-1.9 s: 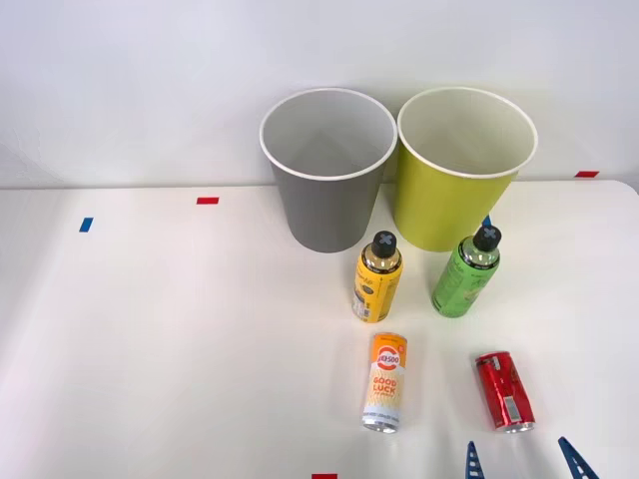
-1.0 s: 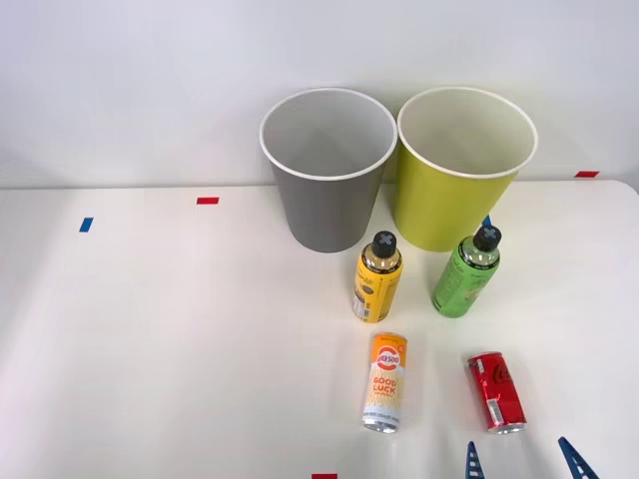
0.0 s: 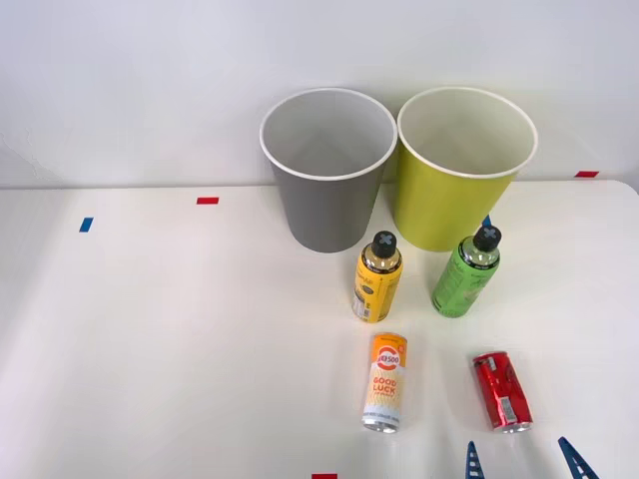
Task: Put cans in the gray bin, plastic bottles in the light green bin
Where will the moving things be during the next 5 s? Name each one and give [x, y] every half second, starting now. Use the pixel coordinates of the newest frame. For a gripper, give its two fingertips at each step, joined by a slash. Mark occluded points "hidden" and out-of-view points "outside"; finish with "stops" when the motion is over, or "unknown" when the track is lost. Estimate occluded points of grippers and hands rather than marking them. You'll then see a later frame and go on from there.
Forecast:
robot's right gripper: [475, 447]/[559, 444] [475, 447]/[559, 444] [475, 447]/[559, 444] [474, 450]/[557, 446] [486, 440]/[572, 434] [483, 389]/[563, 373] [484, 370]/[560, 357] [499, 385]/[579, 384] [479, 380]/[554, 377] [469, 377]/[542, 372] [468, 375]/[539, 371]

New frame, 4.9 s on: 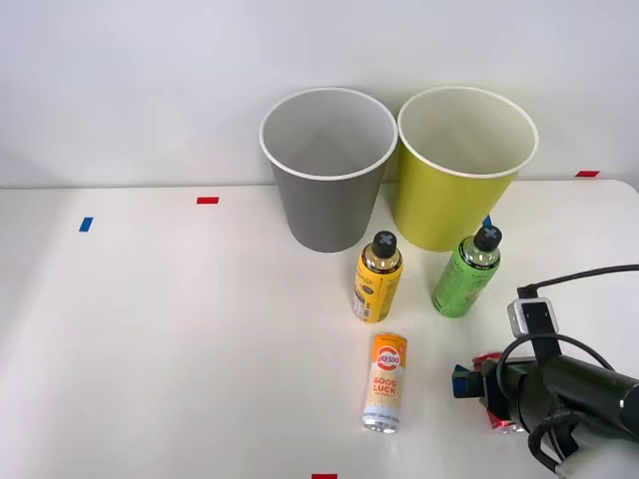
red soda can: [501, 392] [501, 392] [497, 393] [498, 393] [499, 394] [501, 394] [489, 355] [476, 314] [441, 231] [401, 138] [361, 45]
robot's right gripper: [460, 367]/[530, 364] [467, 375]/[536, 371] [468, 381]/[537, 377] [463, 381]/[531, 376] [469, 379]/[517, 375] [488, 377]/[496, 376] [475, 357]/[478, 356] [461, 292]/[463, 291] [455, 213]/[457, 213] [418, 32]/[421, 33] [357, 11]/[360, 11]

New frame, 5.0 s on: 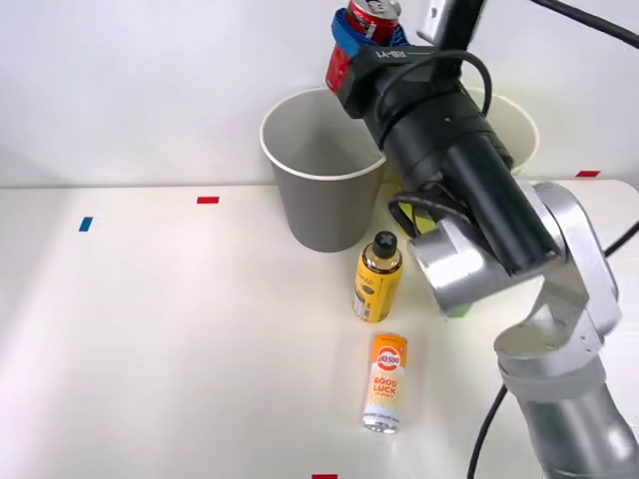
red soda can: [361, 45] [323, 52] [313, 67] hidden hidden hidden hidden hidden hidden hidden hidden
robot's right gripper: [357, 11]/[360, 11] [313, 28]/[316, 27] [306, 45]/[308, 45] [274, 44]/[335, 36] [272, 10]/[347, 3] outside [481, 101]/[550, 118] [525, 185]/[592, 207] [529, 250]/[600, 269] [454, 333]/[526, 326] [445, 367]/[517, 354]

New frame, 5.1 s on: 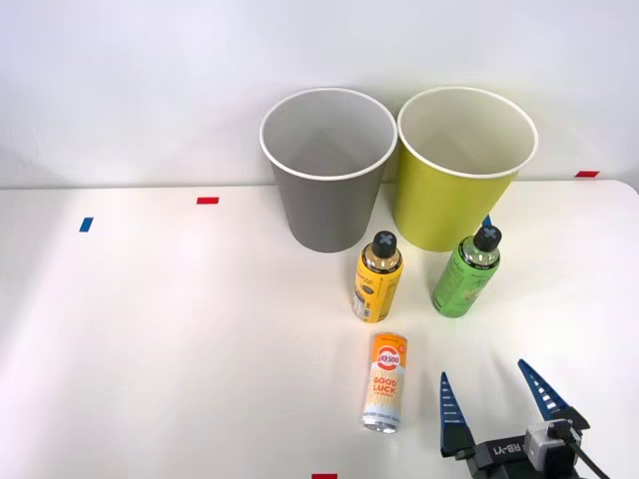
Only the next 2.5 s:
robot's right gripper: [447, 374]/[519, 363] [454, 380]/[526, 372] [458, 386]/[531, 378] stops

